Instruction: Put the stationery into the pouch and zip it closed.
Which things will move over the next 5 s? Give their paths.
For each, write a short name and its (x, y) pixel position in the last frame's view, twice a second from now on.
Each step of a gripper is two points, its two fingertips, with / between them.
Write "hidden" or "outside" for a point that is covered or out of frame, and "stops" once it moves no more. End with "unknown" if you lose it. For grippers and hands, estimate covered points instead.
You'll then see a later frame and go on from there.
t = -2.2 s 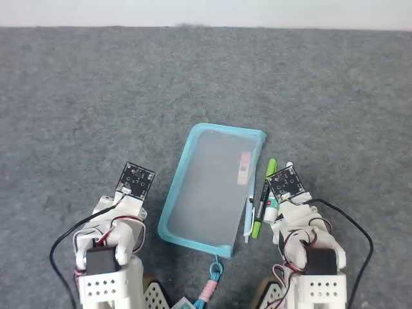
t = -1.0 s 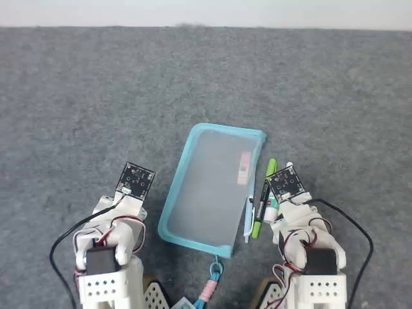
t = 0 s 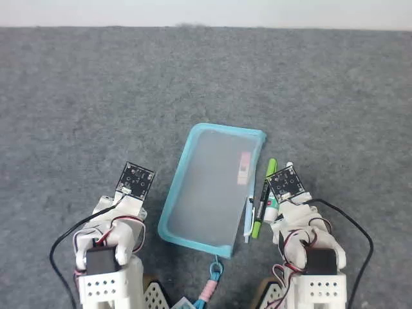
blue mesh zip pouch: (212, 190) (212, 190) (212, 190) (212, 190) (212, 190) (212, 190) (212, 190) (212, 190) (212, 190) (206, 187) (194, 181)
right gripper: (283, 212)/(288, 211) (283, 212)/(288, 211) (283, 212)/(288, 211) (283, 212)/(288, 211) (283, 212)/(288, 211) (282, 213)/(288, 211) (280, 211)/(286, 209) (276, 203)/(282, 201) (267, 195)/(273, 192) (247, 184)/(252, 181) (245, 171)/(251, 168)

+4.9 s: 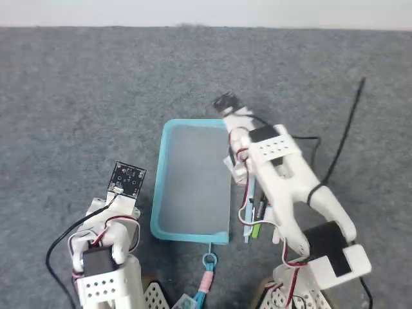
cream white pen: (283, 203) (283, 203) (283, 203) (282, 203) (283, 205) (287, 205) (290, 203) (288, 203) (287, 203) hidden (387, 187)
right gripper: (240, 169)/(246, 167) (265, 176)/(272, 175) (290, 183)/(297, 183) (282, 192)/(296, 191) (278, 196)/(291, 195) (283, 196)/(293, 196) (287, 196)/(295, 195) (284, 197)/(292, 196) (300, 191)/(308, 191) (349, 183)/(357, 183) (384, 182)/(393, 183)

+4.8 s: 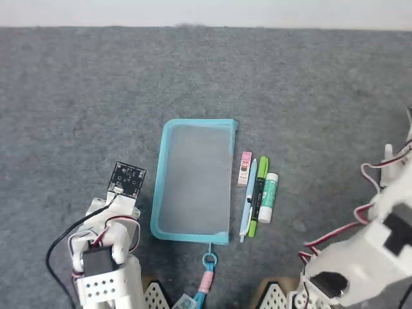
green and white glue stick: (268, 198) (268, 198) (268, 198) (268, 198) (270, 199) (290, 200) (341, 184) hidden (297, 147) (292, 147) (292, 147)
right gripper: (384, 181)/(392, 182) (383, 183)/(394, 184) (351, 159)/(364, 161) (288, 175)/(304, 174) (267, 188)/(282, 188) (285, 187)/(297, 188) (341, 171)/(354, 173) (368, 173)/(380, 175) (291, 135)/(304, 135) (284, 136)/(302, 136) (277, 158)/(291, 157)

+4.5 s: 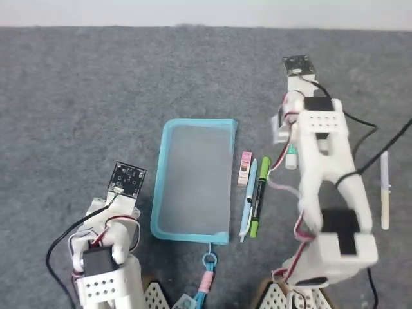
green and black marker: (260, 197) (263, 198) (266, 199) (279, 198) (366, 178) (397, 192) (397, 200) stops
light blue pen: (248, 200) (248, 200) (249, 200) (249, 200) (249, 200) (249, 200) (249, 200) (249, 200) (249, 200) (250, 200) (256, 199)
right gripper: (284, 136)/(302, 136) (277, 158)/(291, 157) (270, 179)/(281, 179) (274, 193)/(283, 192) (361, 174)/(370, 174) (392, 188)/(401, 189) (393, 196)/(402, 197) (365, 179)/(379, 181) (269, 184)/(283, 181) (242, 194)/(256, 189) (251, 197)/(261, 193)

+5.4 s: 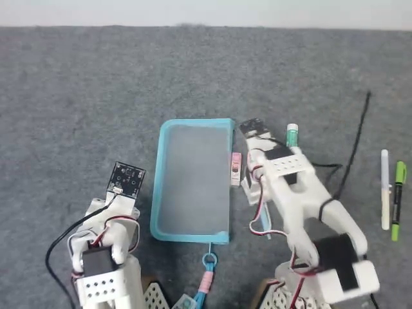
blue mesh zip pouch: (193, 182) (193, 182) (193, 182) (193, 182) (193, 182) (193, 182) (193, 182) (185, 182) (183, 183) stops
light blue pen: (261, 199) (314, 188) (367, 176) (370, 178) (375, 183) hidden (375, 183) stops
small pink eraser: (236, 169) (236, 169) (236, 169) (236, 169) (236, 169) (236, 169) (236, 169) (235, 170) (270, 164) (305, 159) hidden
right gripper: (257, 199)/(265, 197) (310, 188)/(318, 187) (363, 176)/(371, 176) (366, 177)/(374, 178) (358, 174)/(371, 175) (288, 147)/(302, 146) (236, 161)/(251, 157) (227, 165)/(240, 162) (263, 159)/(275, 157) (312, 155)/(323, 155) (359, 168)/(370, 170)

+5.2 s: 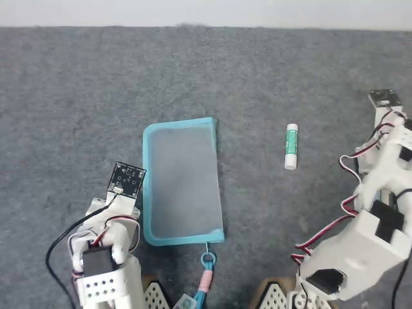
green and white glue stick: (292, 147) (292, 147) (292, 147) (294, 150) (315, 163) (351, 187) stops
right gripper: (359, 169)/(370, 171) (357, 165)/(373, 168) (283, 139)/(300, 137) (286, 145)/(301, 144) (309, 157)/(322, 158) (344, 181)/(358, 183) (343, 175)/(360, 178) (239, 201)/(251, 194) (222, 208)/(230, 202) (245, 190)/(251, 187) (241, 209)/(245, 205)

